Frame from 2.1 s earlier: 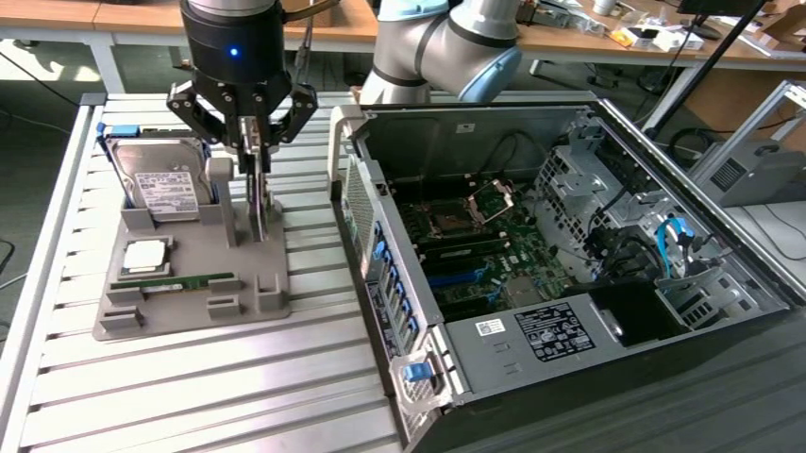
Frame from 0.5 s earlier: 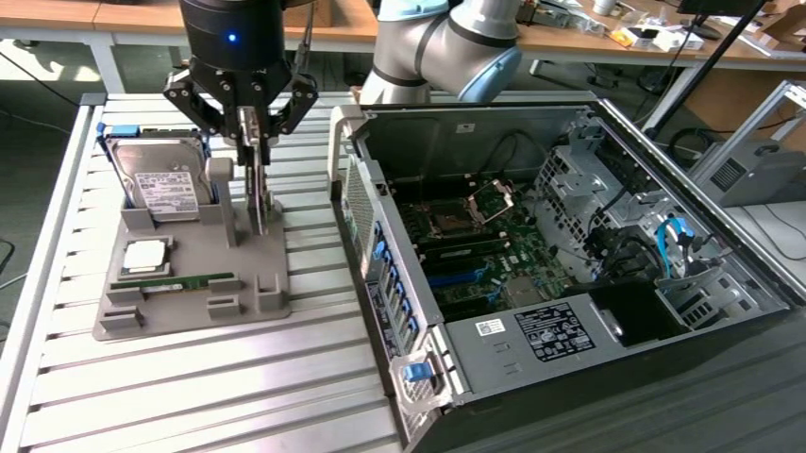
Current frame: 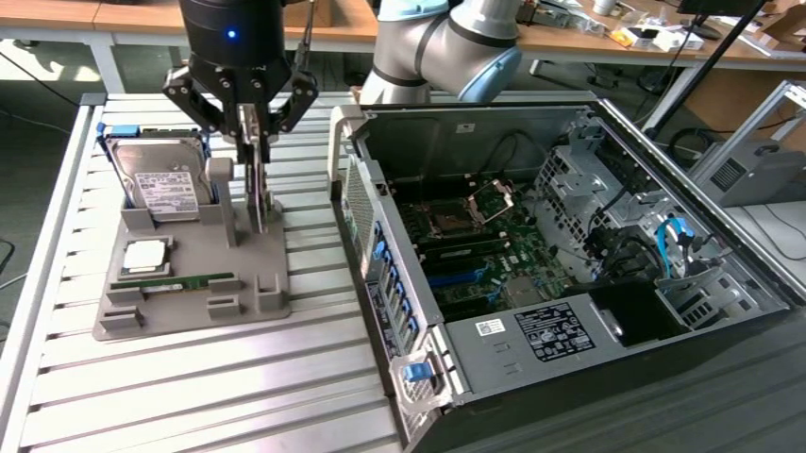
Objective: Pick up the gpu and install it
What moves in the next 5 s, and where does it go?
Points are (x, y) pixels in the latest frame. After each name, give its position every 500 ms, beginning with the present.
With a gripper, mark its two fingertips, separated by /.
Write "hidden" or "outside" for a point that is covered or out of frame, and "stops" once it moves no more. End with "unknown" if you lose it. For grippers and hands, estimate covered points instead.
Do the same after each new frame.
graphics card: (254, 171) (254, 168) (254, 166) (253, 164) (253, 160) (253, 156) (252, 153) (252, 150) (252, 146) (251, 142) (251, 137)
gripper: (262, 158)/(245, 158) (262, 156)/(245, 156) (262, 153)/(245, 153) (262, 150)/(244, 150) (262, 147)/(244, 147) (261, 144)/(244, 144) (261, 141)/(243, 141) (261, 138)/(243, 138) (261, 135)/(242, 135) (260, 132)/(242, 132) (260, 126)/(241, 126)

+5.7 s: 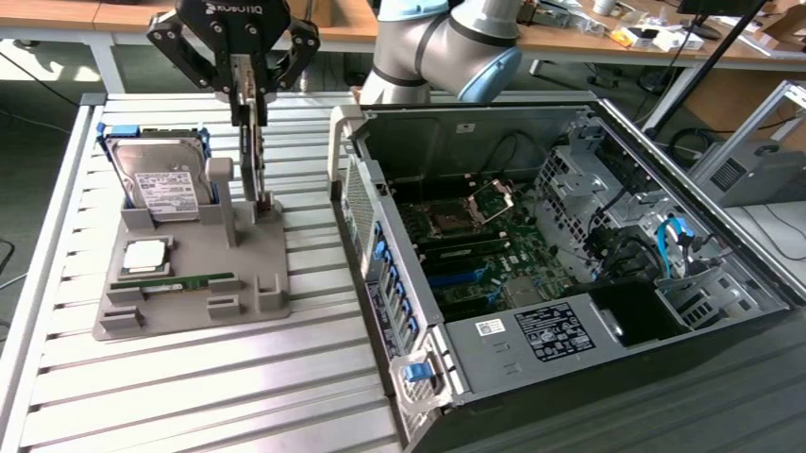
graphics card: (251, 131) (250, 127) (250, 124) (249, 120) (249, 117) (248, 114) (248, 112) stops
gripper: (259, 120)/(241, 120) (259, 117)/(240, 117) (259, 114)/(240, 114) (259, 111)/(240, 111) (258, 108)/(239, 108) (258, 106)/(239, 106) (258, 104)/(239, 104) stops

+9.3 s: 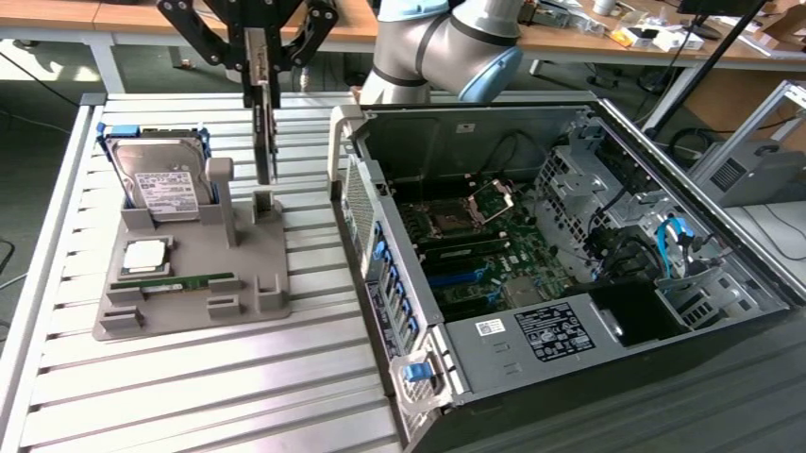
graphics card: (262, 109) (263, 109) (264, 109) (266, 109) (268, 109) (270, 109) (273, 110) (276, 110) (279, 110) (283, 111) (287, 111)
gripper: (272, 102)/(253, 102) (273, 103)/(254, 102) (274, 103)/(255, 103) (276, 103)/(256, 103) (277, 103)/(257, 103) (278, 104)/(259, 103) (281, 104)/(262, 104) (285, 104)/(265, 104) (288, 104)/(269, 104) (291, 105)/(272, 104) (295, 105)/(276, 105)

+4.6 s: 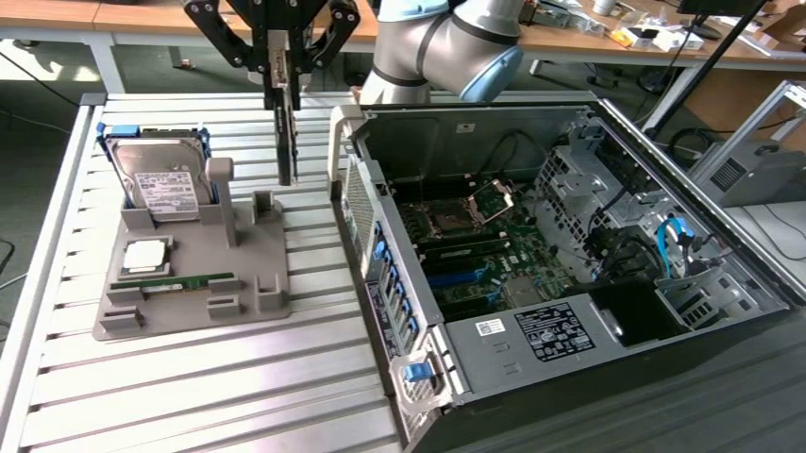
graphics card: (283, 111) (288, 111) (291, 111) (294, 111) (297, 111) (300, 112) (303, 112) (306, 112) (308, 113) stops
gripper: (291, 105)/(272, 105) (295, 105)/(276, 105) (299, 105)/(280, 105) (302, 106)/(284, 106) (305, 106)/(286, 106) (307, 107)/(288, 107) (309, 107)/(290, 107) (311, 107)/(293, 107) stops

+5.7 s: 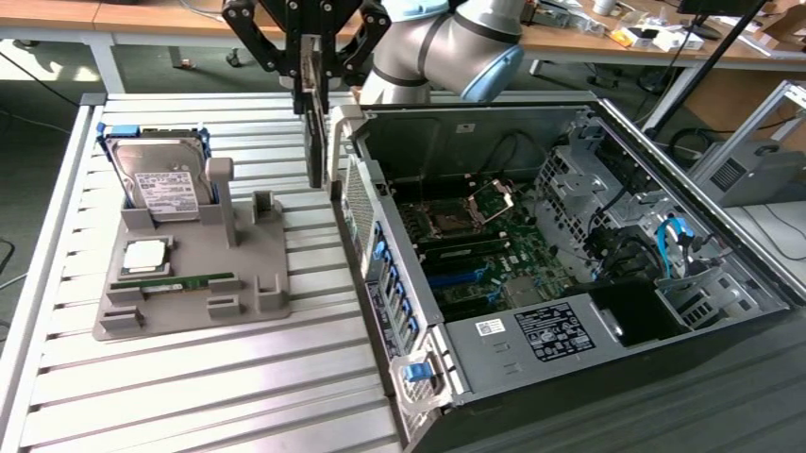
graphics card: (315, 113) (317, 113) (320, 114) (325, 114) (328, 115) (332, 115) (335, 115) (338, 115) (341, 115) stops
gripper: (320, 109)/(301, 109) (322, 109)/(303, 109) (326, 110)/(307, 110) (329, 110)/(311, 110) (332, 110)/(314, 110) (336, 110)/(317, 111) (338, 111)/(320, 111) (342, 111)/(324, 111) (345, 112)/(327, 112) stops

